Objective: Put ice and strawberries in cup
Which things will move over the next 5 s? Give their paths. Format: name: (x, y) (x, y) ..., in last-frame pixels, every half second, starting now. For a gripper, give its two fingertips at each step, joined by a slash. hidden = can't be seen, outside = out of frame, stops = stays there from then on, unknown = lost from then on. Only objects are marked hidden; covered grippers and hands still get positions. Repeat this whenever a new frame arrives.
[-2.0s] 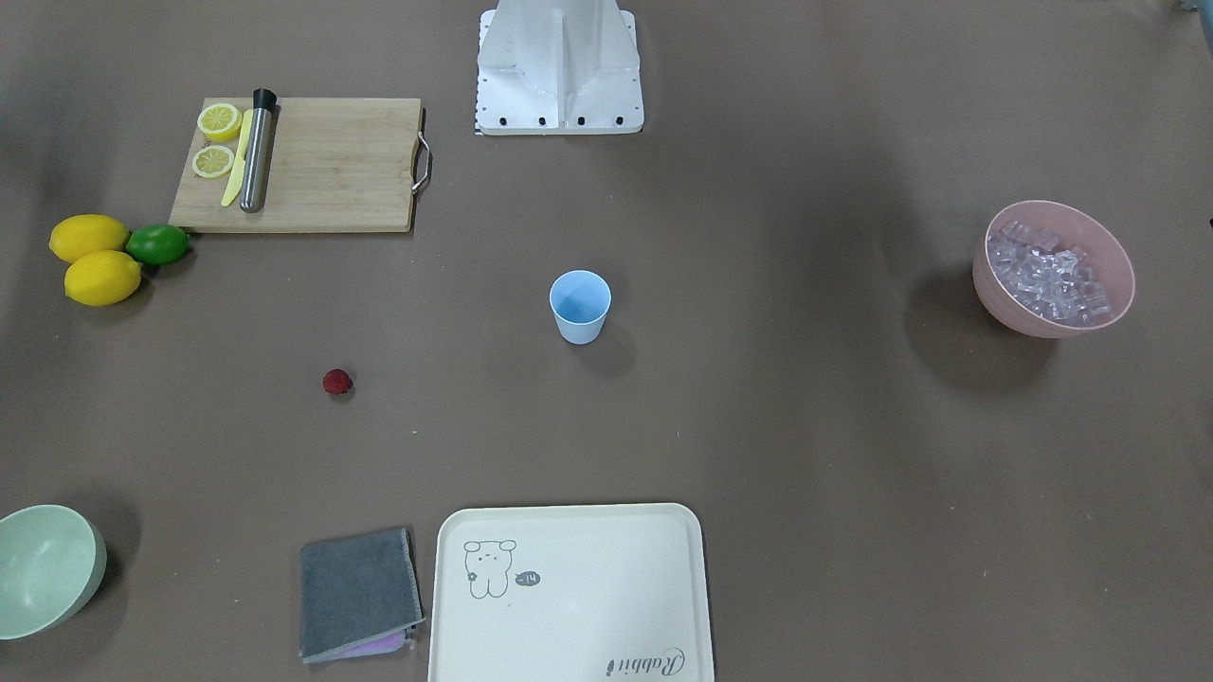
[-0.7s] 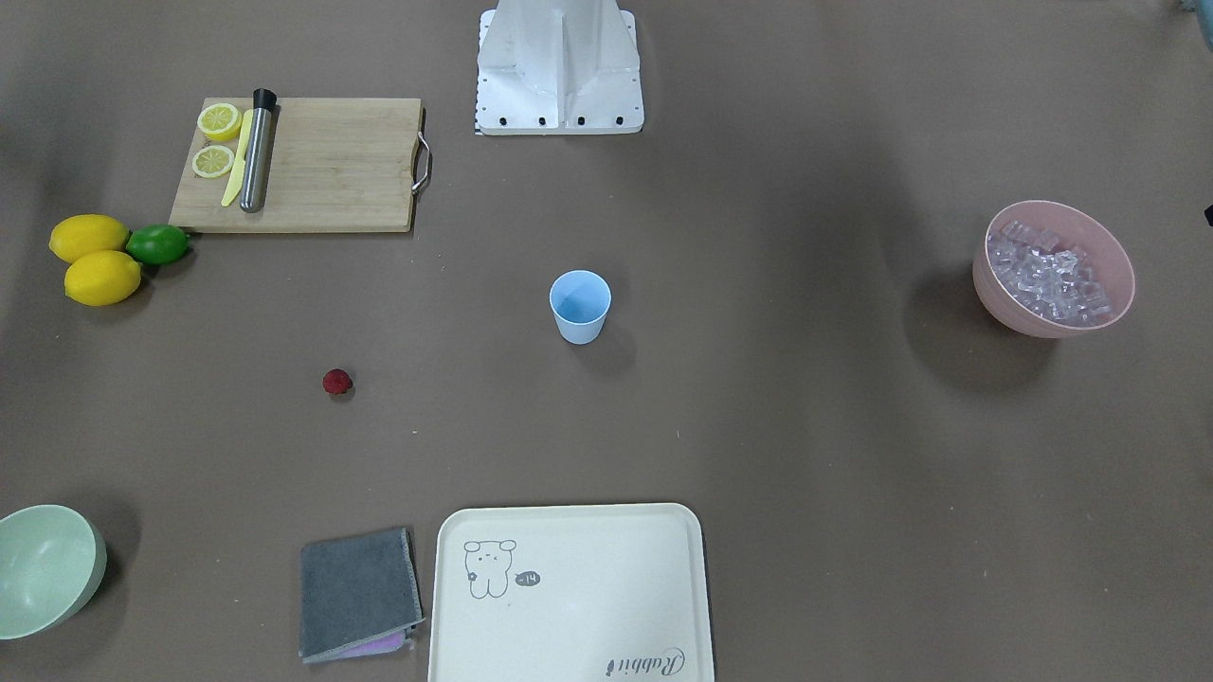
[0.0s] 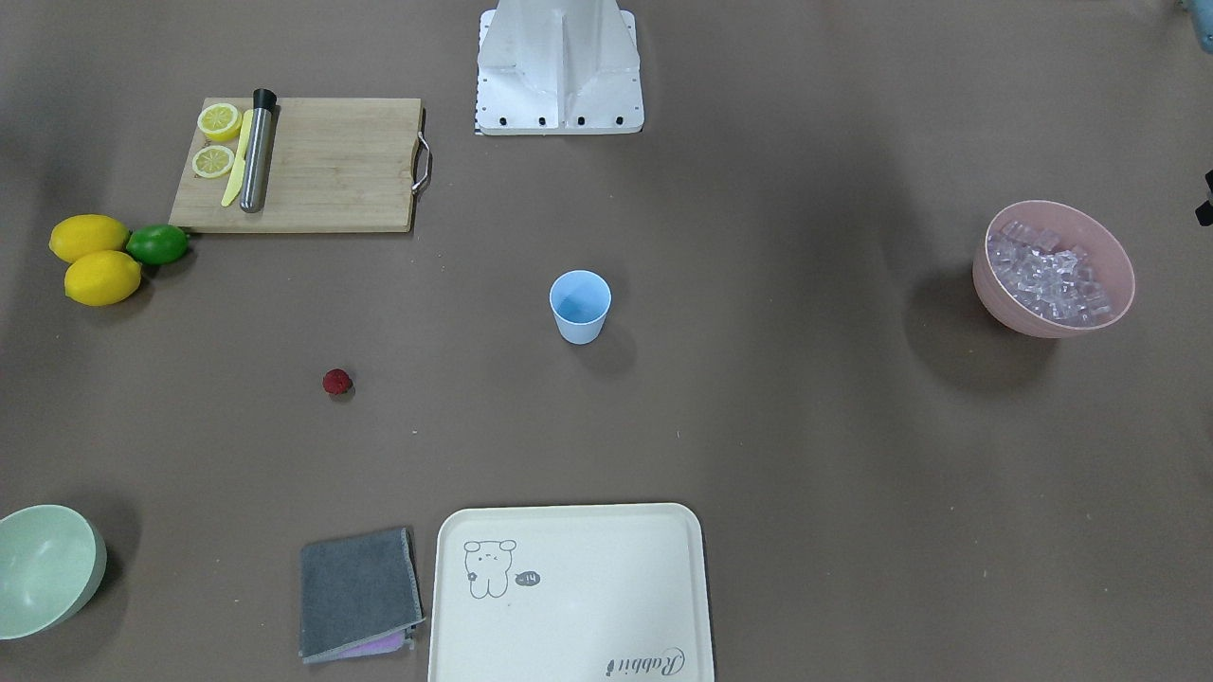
robot's left gripper: outside/(1202, 219) outside/(1157, 234) (1164, 245)/(1103, 248) (1137, 256)/(1088, 256) (1118, 257)/(1075, 257) (1107, 261)/(1066, 260) (1098, 262)/(1059, 261) (1089, 262)/(1053, 262) (1084, 266)/(1054, 265) (1075, 265)/(1061, 265) (1074, 261)/(1060, 260)

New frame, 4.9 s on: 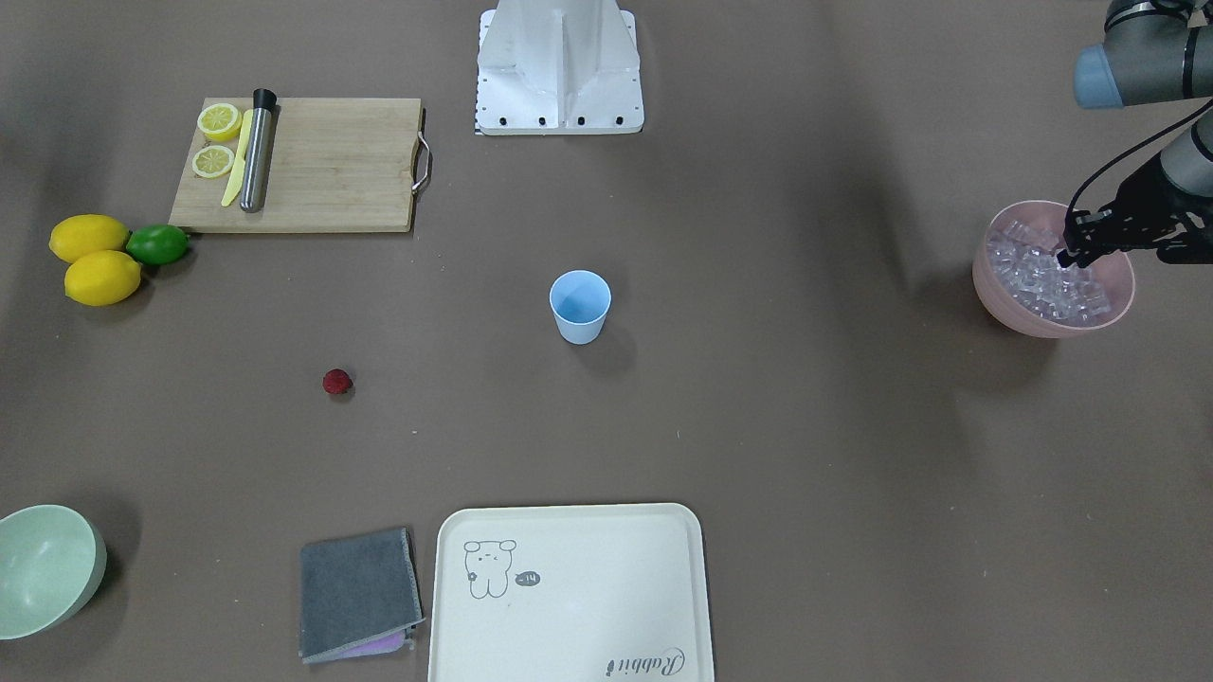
clear ice cube: (1063, 258) (1051, 255) (945, 276) (786, 283) (661, 275) hidden hidden hidden hidden hidden hidden
robot's left gripper: (1076, 263)/(1062, 263) (1070, 249)/(1056, 248) (971, 283)/(956, 283) (792, 290)/(776, 291) (653, 277)/(636, 279) (606, 280)/(588, 281) (638, 284)/(583, 287) (809, 320)/(744, 312) (972, 324)/(903, 307) (1069, 287)/(1001, 267) (1088, 253)/(1026, 239)
robot's right gripper: outside outside outside outside outside outside outside outside outside outside (1, 233)/outside

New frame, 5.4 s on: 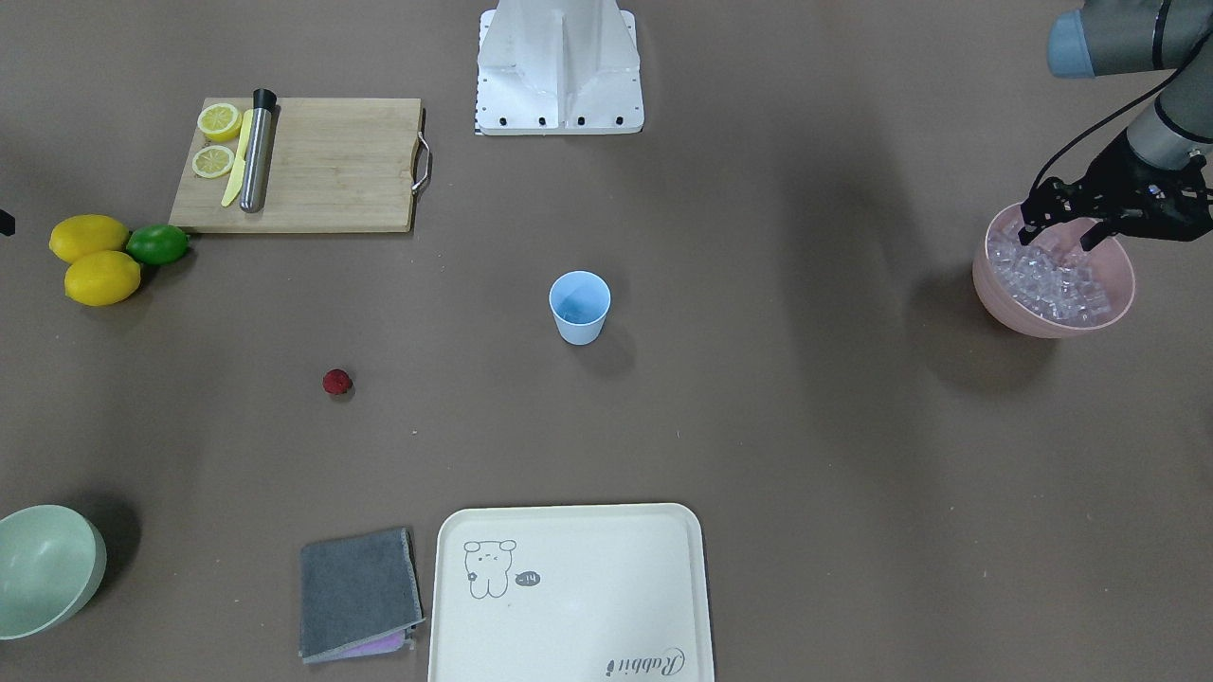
clear ice cube: (1014, 233) (1014, 233) (1014, 233) (1014, 233) (1012, 233) (1011, 233) (1008, 230) (1005, 225) (1007, 221) (991, 249) (896, 274)
robot's left gripper: (1081, 246)/(1023, 241) (1072, 241)/(1018, 239) (1060, 228)/(1011, 228) (1054, 228)/(1007, 228) (1047, 230)/(1003, 229) (1030, 231)/(996, 231) (1019, 233)/(1001, 233) (1011, 226)/(997, 226) (1013, 218)/(999, 217) (1012, 249)/(998, 249) (945, 292)/(929, 292)
robot's right gripper: (8, 229)/outside (11, 230)/outside (13, 229)/outside (7, 221)/outside outside outside outside outside outside stops

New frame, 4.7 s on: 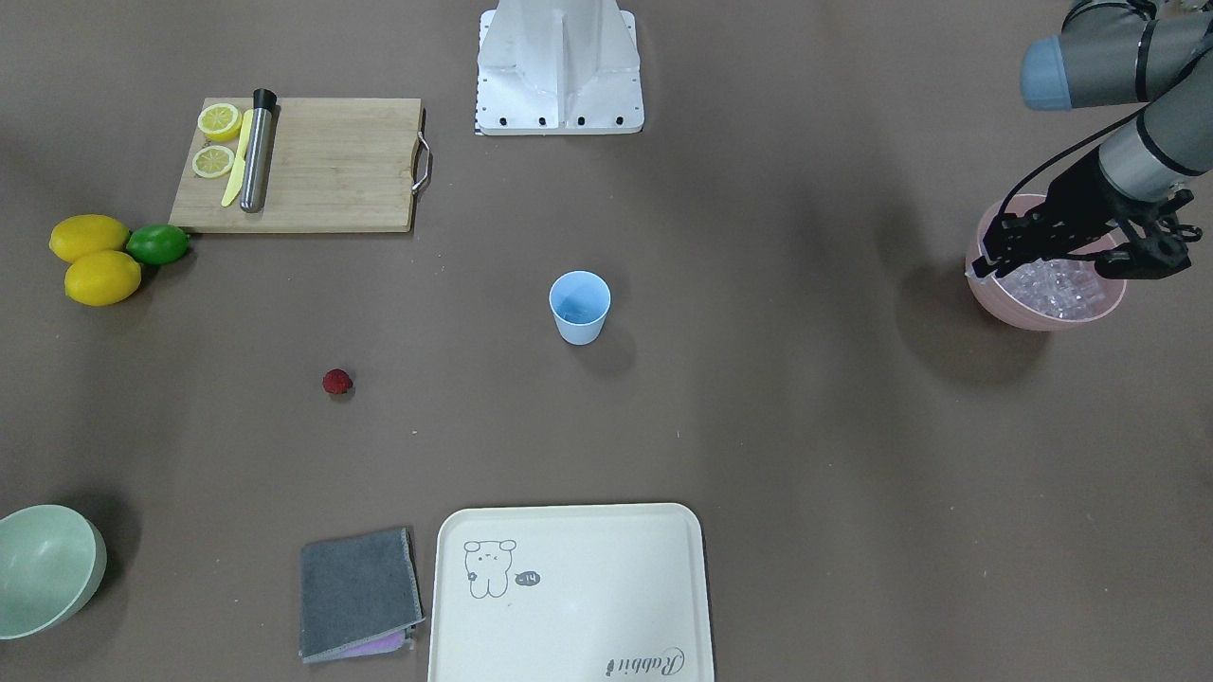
clear ice cube: (978, 271) (828, 276) (694, 280) hidden hidden hidden hidden hidden hidden hidden hidden
robot's left gripper: (994, 271)/(978, 271) (873, 296)/(856, 296) (691, 280)/(673, 281) (599, 285)/(581, 286) (599, 290)/(563, 292) (699, 295)/(631, 290) (855, 318)/(784, 297) (1003, 300)/(928, 273) (1090, 276)/(1018, 246) (1109, 266)/(1047, 241) (1108, 266)/(1049, 245)
robot's right gripper: outside outside outside (7, 215)/outside (8, 215)/outside (8, 214)/outside (17, 207)/outside (35, 204)/outside (54, 197)/outside (67, 191)/outside (71, 183)/outside

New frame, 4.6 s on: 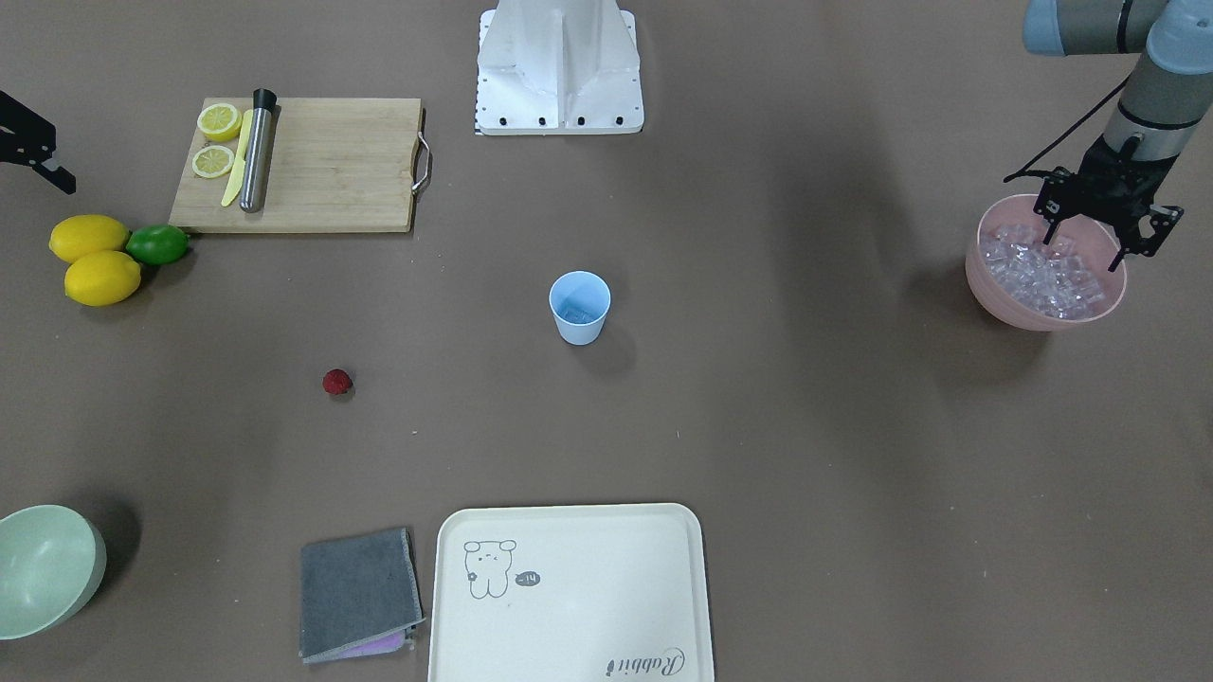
clear ice cube: (1063, 246) (1063, 246) (1063, 246) (1063, 245) (1064, 243) (1068, 236) (1072, 229) (1075, 224) (1051, 231) (884, 255) (745, 272)
robot's left gripper: (1111, 267)/(1050, 242) (1107, 266)/(1048, 245) (1098, 263)/(1040, 243) (1088, 259)/(1036, 240) (1088, 254)/(1041, 237) (1090, 246)/(1052, 233) (1080, 240)/(1061, 234) (1080, 234)/(1061, 227) (1071, 252)/(1051, 245) (925, 291)/(904, 286) (720, 268)/(701, 264)
robot's right gripper: (69, 189)/outside (72, 183)/outside (73, 182)/outside (74, 182)/outside (78, 179)/outside (81, 177)/outside (99, 168)/(17, 206) (106, 166)/(24, 204) (104, 168)/(22, 205) (97, 176)/(12, 211) (82, 193)/outside

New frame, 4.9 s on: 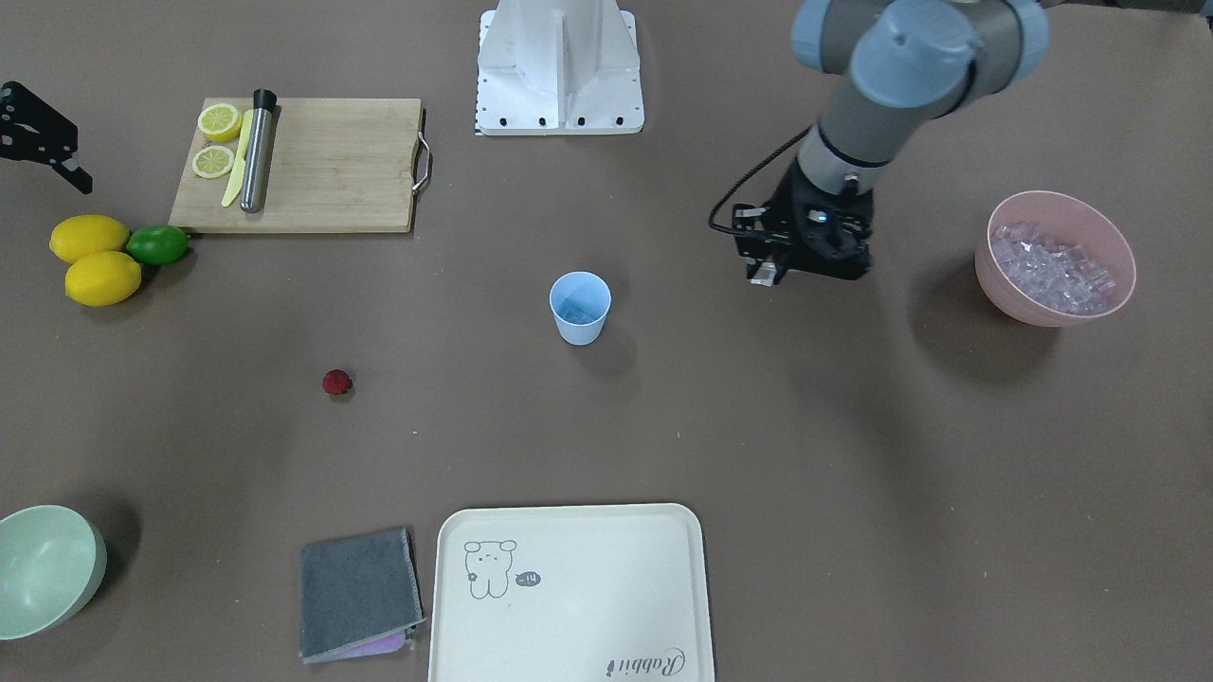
clear ice cube: (764, 273) (698, 269) (632, 266) (585, 270) (583, 293) (582, 307) stops
robot's left gripper: (768, 278)/(748, 274) (642, 249)/(622, 246) (604, 266)/(584, 263) (595, 271)/(576, 267) (585, 287)/(565, 283) (604, 293)/(553, 284) (692, 315)/(625, 303) (799, 314)/(729, 301) (812, 308)/(742, 295) stops
robot's right gripper: (84, 189)/outside (82, 195)/outside (84, 193)/outside (85, 194)/outside (85, 195)/outside (93, 198)/(4, 230) (195, 239)/(110, 266) (291, 311)/(215, 335) (341, 349)/(270, 370) (353, 376)/(287, 394) (351, 384)/(295, 400)

